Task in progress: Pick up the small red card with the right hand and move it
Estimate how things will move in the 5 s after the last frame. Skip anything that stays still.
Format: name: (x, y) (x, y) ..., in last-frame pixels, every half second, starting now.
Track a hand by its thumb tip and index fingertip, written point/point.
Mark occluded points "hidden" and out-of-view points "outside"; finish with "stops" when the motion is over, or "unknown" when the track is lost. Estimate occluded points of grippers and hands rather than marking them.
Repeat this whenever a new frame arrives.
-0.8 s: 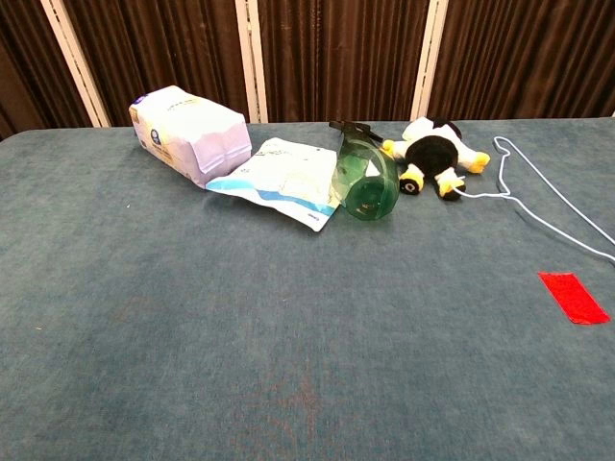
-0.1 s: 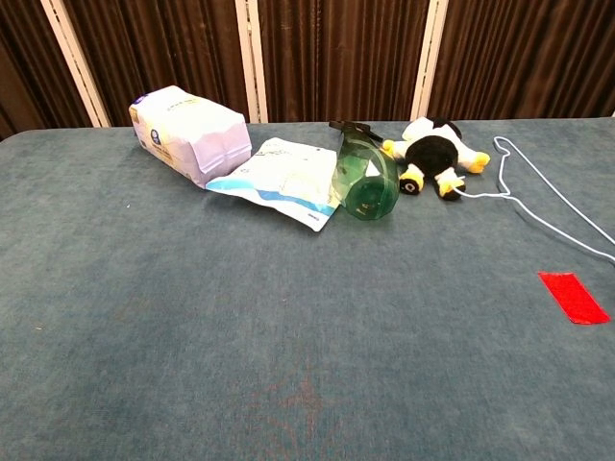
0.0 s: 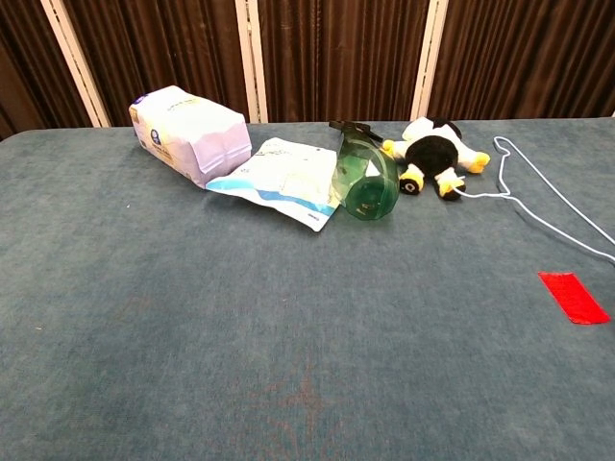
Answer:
small red card: (574, 298) (574, 298) (574, 298) (574, 298) (574, 298) (573, 296) (573, 294) (573, 292) (586, 222) hidden hidden
black robot hand: outside outside (603, 338)/(613, 313) (593, 336)/(603, 313) (582, 325)/(589, 306) (577, 319)/(585, 306) (573, 313)/(589, 309) (575, 302)/(591, 304) (585, 221)/(603, 226) outside outside

